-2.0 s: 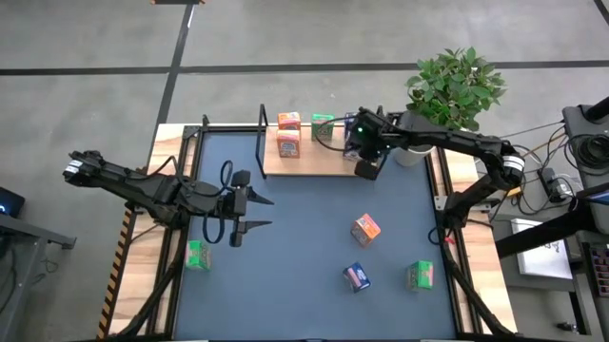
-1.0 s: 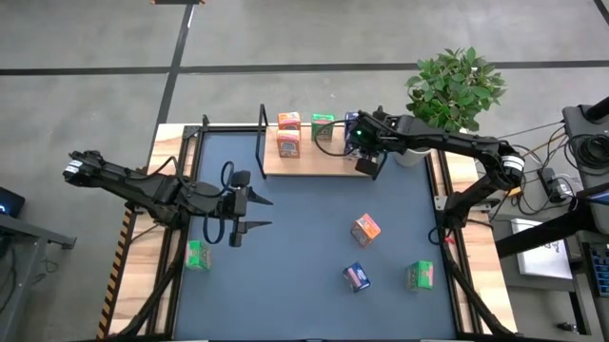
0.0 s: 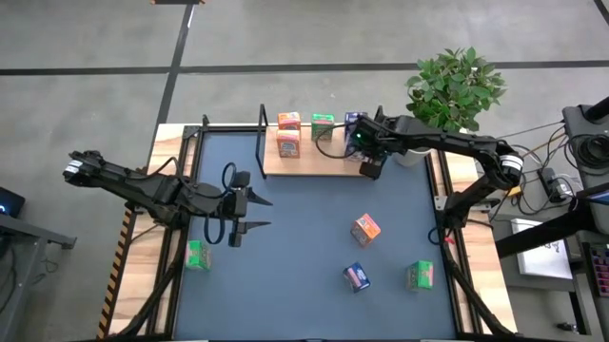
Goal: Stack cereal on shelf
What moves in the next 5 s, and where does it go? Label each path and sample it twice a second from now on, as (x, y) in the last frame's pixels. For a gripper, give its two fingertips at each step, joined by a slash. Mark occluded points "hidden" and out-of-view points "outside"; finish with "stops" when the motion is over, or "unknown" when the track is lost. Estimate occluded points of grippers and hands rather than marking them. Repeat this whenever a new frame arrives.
robot's right gripper: (369, 150)/(369, 150) (364, 141)/(364, 141) (356, 134)/(356, 134) (356, 143)/(356, 143) (350, 151)/(350, 151) (360, 146)/(360, 146) (357, 151)/(357, 151) (347, 135)/(347, 135) stops

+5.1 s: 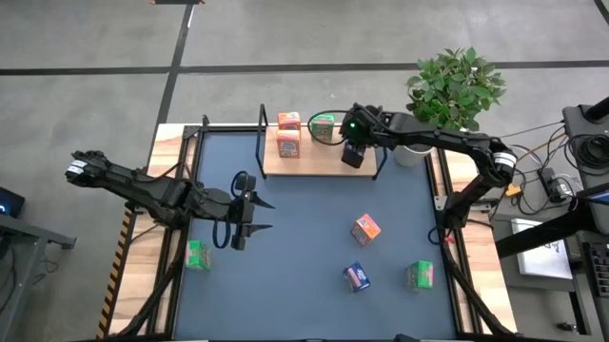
green cereal box: (198, 255) (198, 255) (198, 255) (198, 255) (198, 255) (198, 255) (198, 255) (197, 255) (219, 247) (253, 222) (289, 193)
robot's left gripper: (275, 209)/(272, 225) (274, 209)/(272, 225) (274, 221)/(272, 237) (270, 245)/(270, 260) (243, 269)/(246, 279) (188, 250)/(198, 259) (185, 250)/(201, 257) (187, 251)/(202, 257) (202, 248)/(208, 253) (257, 223)/(258, 232) (289, 182)/(290, 190)
robot's right gripper: (350, 137)/(350, 137) (341, 139)/(341, 139) (318, 171)/(318, 171) (315, 182)/(315, 182) (314, 181)/(314, 181) (314, 182)/(314, 182) (315, 183)/(315, 183) (315, 183)/(315, 183) (321, 184)/(321, 184) (329, 192)/(329, 192) (337, 197)/(337, 197)

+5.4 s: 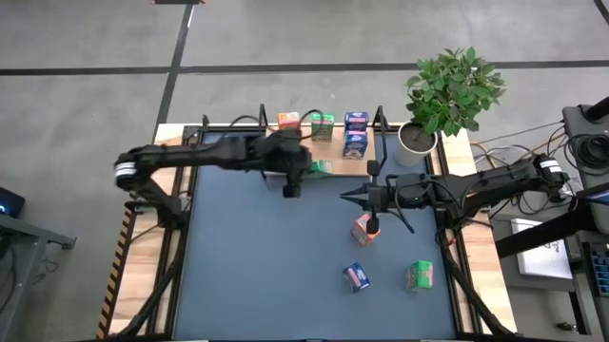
green cereal box: (319, 169) (321, 163) (323, 157) (325, 154) (326, 155) (326, 154) (324, 146) stops
robot's left gripper: (313, 163)/(313, 171) (319, 148)/(320, 155) (323, 148)/(324, 154) (324, 142)/(326, 154) (329, 140)/(330, 151) (329, 149)/(329, 149) (325, 141)/(325, 141) (326, 139)/(326, 140) (325, 144)/(325, 145) (319, 151)/(319, 151) (318, 147)/(318, 147)

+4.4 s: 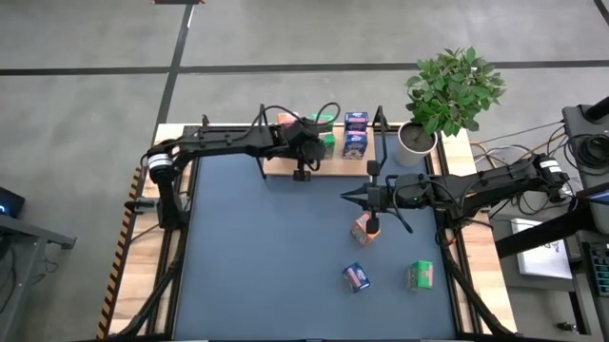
robot's left gripper: (319, 154)/(319, 154) (319, 148)/(319, 148) (318, 146)/(318, 146) (317, 146)/(317, 146) (317, 147)/(317, 147) (300, 133)/(300, 133) (297, 155)/(297, 155) (295, 205)/(295, 205) (286, 201)/(286, 201) stops
robot's right gripper: (340, 196)/(340, 196) (340, 196)/(340, 196) (340, 196)/(340, 196) (340, 196)/(340, 196) (340, 196)/(340, 196) (340, 196)/(340, 196) (340, 200)/(340, 200) (355, 222)/(355, 222) (380, 223)/(380, 222) (370, 236)/(380, 225) (360, 238)/(372, 224)

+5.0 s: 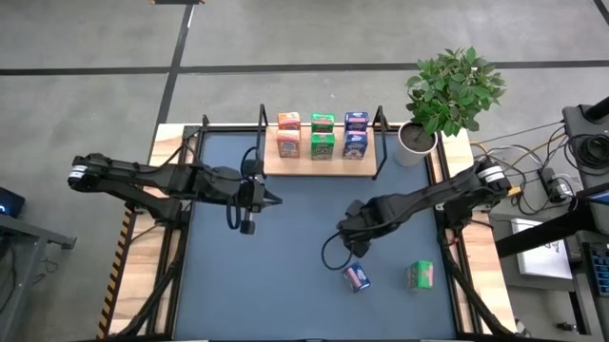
orange cereal box: hidden hidden hidden (305, 173) (298, 161) (297, 159) (293, 157) stops
robot's left gripper: (282, 201)/(282, 201) (278, 203)/(278, 203) (268, 200)/(268, 200) (258, 190)/(258, 190) stops
robot's right gripper: (360, 238)/(372, 224) (363, 233)/(369, 226) (342, 205)/(347, 198) (308, 170)/(311, 161) (303, 159)/(303, 151) (299, 161)/(299, 152) (296, 159)/(296, 149) (295, 163)/(295, 152) (293, 161)/(293, 148) (291, 156)/(292, 144) (308, 155)/(309, 146)

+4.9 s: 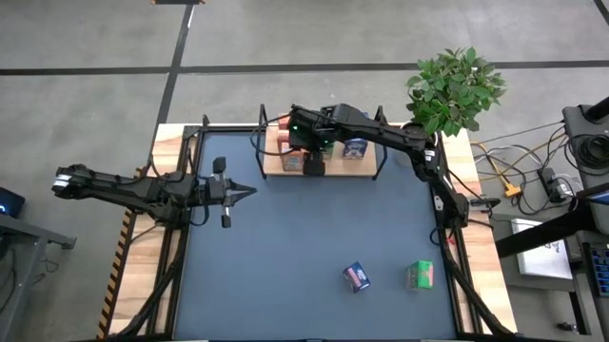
robot's right gripper: (306, 156)/(307, 144) (305, 151)/(305, 151) (300, 149)/(300, 149) (303, 152)/(303, 152) (304, 209)/(304, 209) (339, 270)/(339, 270) (345, 283)/(356, 275) (354, 286)/(369, 271) (356, 282)/(364, 274) (348, 268)/(354, 261) (335, 202)/(335, 194)

